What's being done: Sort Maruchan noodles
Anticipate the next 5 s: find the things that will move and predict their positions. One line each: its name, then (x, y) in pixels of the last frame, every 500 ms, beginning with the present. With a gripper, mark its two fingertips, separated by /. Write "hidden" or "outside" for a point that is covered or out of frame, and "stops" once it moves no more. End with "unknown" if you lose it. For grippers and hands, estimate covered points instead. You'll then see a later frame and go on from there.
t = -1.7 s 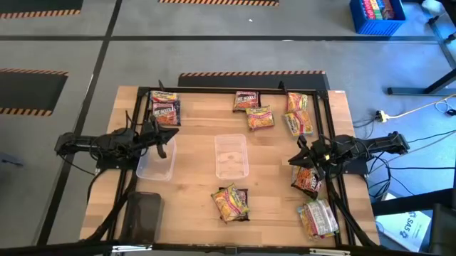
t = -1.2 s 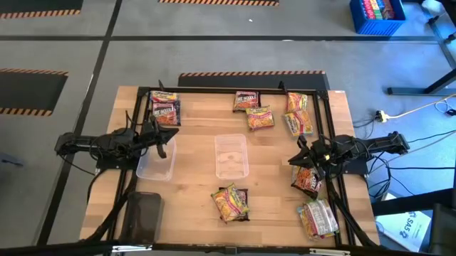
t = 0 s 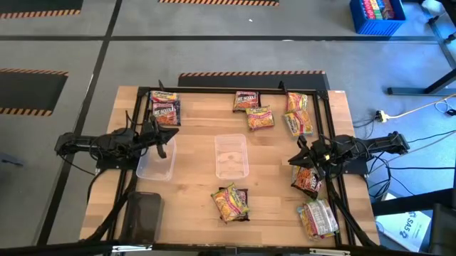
robot's left gripper: (179, 130)/(179, 130) (174, 120)/(174, 120) (175, 116)/(175, 116) (180, 114)/(180, 114) (182, 113)/(182, 113) (183, 113)/(183, 114) (183, 114)/(183, 114) (193, 115)/(193, 115) (207, 120)/(207, 120) (210, 122)/(210, 122) (210, 123)/(210, 123)
robot's right gripper: (289, 164)/(289, 163) (289, 135)/(290, 133) (286, 120)/(287, 119) (282, 116)/(283, 115) (276, 114)/(283, 107) (266, 110)/(275, 102) (265, 108)/(273, 100) (263, 112)/(270, 104) (263, 112)/(271, 105) (265, 113)/(273, 107) (263, 120)/(270, 115)

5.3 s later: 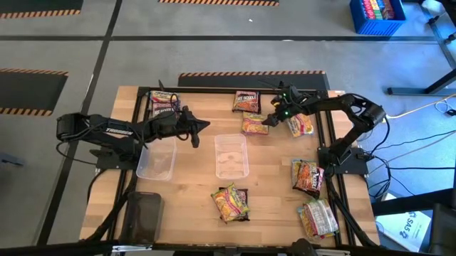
robot's left gripper: (210, 123)/(210, 124) (210, 123)/(210, 123) (211, 123)/(211, 123) (211, 123)/(211, 123) (211, 123)/(211, 123) (210, 123)/(211, 123) (210, 121)/(211, 125) (219, 117)/(222, 122) (232, 118)/(235, 123) stops

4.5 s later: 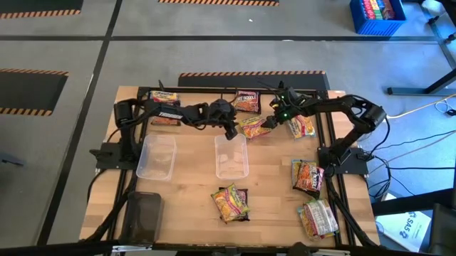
yellow and pink Maruchan noodle packet: (254, 127) (254, 127) (254, 127) (252, 128) (250, 128) (249, 127) (249, 126) (250, 126) (249, 124) (247, 120) (244, 116)
robot's left gripper: (236, 119)/(238, 124) (235, 119)/(238, 124) (235, 123)/(237, 127) (236, 123)/(238, 127) (237, 123)/(239, 128) (239, 123)/(241, 127) (239, 123)/(241, 127) (240, 120)/(242, 125) (230, 127)/(232, 132) (219, 134)/(220, 140) (220, 135)/(221, 141)
robot's right gripper: (261, 126)/(267, 122) (259, 127)/(266, 124) (256, 129)/(263, 126) (253, 132)/(259, 128) (249, 129)/(254, 125) (249, 127)/(252, 124) (250, 125)/(252, 123) (250, 124)/(252, 122) (250, 124)/(252, 122) (248, 119)/(250, 117) (249, 115)/(250, 112)

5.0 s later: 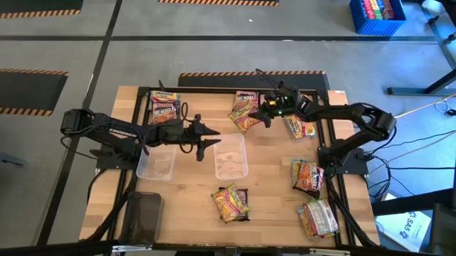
yellow and pink Maruchan noodle packet: (244, 116) (240, 125) (235, 133) (233, 138) (232, 140) (231, 139) (232, 139) (232, 139) (231, 139) stops
robot's left gripper: (220, 135)/(221, 141) (221, 134)/(222, 140) (220, 130)/(222, 141) (216, 123)/(217, 135) (222, 131)/(222, 142) (230, 132)/(230, 143) (232, 134)/(232, 142) (232, 137)/(232, 141) stops
robot's right gripper: (249, 115)/(250, 112) (244, 124)/(244, 120) (239, 133)/(239, 128) (238, 137)/(238, 132) (236, 140)/(236, 135) (234, 140)/(234, 135) (234, 140)/(234, 135) (234, 141)/(233, 134) (252, 145)/(251, 133) (254, 147)/(255, 135) (254, 146)/(255, 134)

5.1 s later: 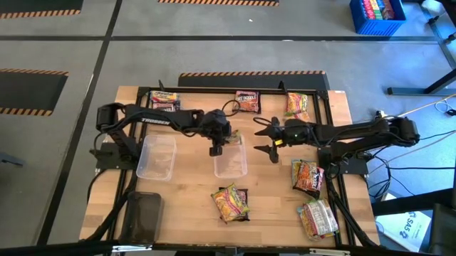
robot's left gripper: (228, 137)/(228, 142) (228, 137)/(227, 143) (228, 133)/(228, 143) (227, 127)/(228, 137) (215, 135)/(216, 145) (210, 148)/(210, 158) (211, 143)/(212, 153) stops
robot's right gripper: (254, 147)/(255, 135) (253, 147)/(254, 136) (253, 147)/(254, 136) (253, 147)/(254, 136) (253, 148)/(254, 136) (253, 133)/(258, 122) (259, 107)/(266, 102) (253, 102)/(260, 100) (252, 104)/(259, 102) (255, 113)/(261, 110) (252, 97)/(259, 93)

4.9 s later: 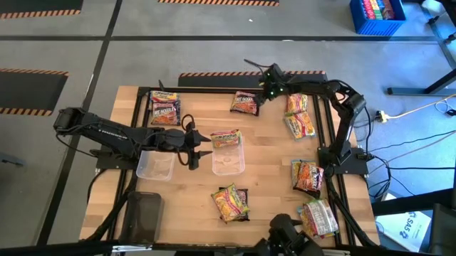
black and red Hot Noodle packet: (245, 103) (245, 104) (254, 113) (245, 108) (242, 106) (245, 111) (243, 113) (245, 110) (246, 105) (238, 115) (232, 129)
robot's left gripper: (211, 141)/(213, 151) (211, 140)/(213, 150) (211, 140)/(213, 150) (211, 140)/(213, 150) (211, 140)/(213, 150) (211, 140)/(213, 150) (211, 140)/(213, 150) (211, 140)/(213, 150) (212, 137)/(214, 147) (214, 124)/(219, 137) (215, 124)/(219, 134)
robot's right gripper: (253, 101)/(260, 97) (247, 107)/(253, 101) (258, 122)/(264, 115) (258, 110)/(264, 102) (246, 99)/(252, 94) (249, 113)/(253, 109) (247, 113)/(250, 110) (250, 109)/(250, 109) (255, 96)/(255, 96) (246, 108)/(246, 108) (235, 126)/(235, 126)

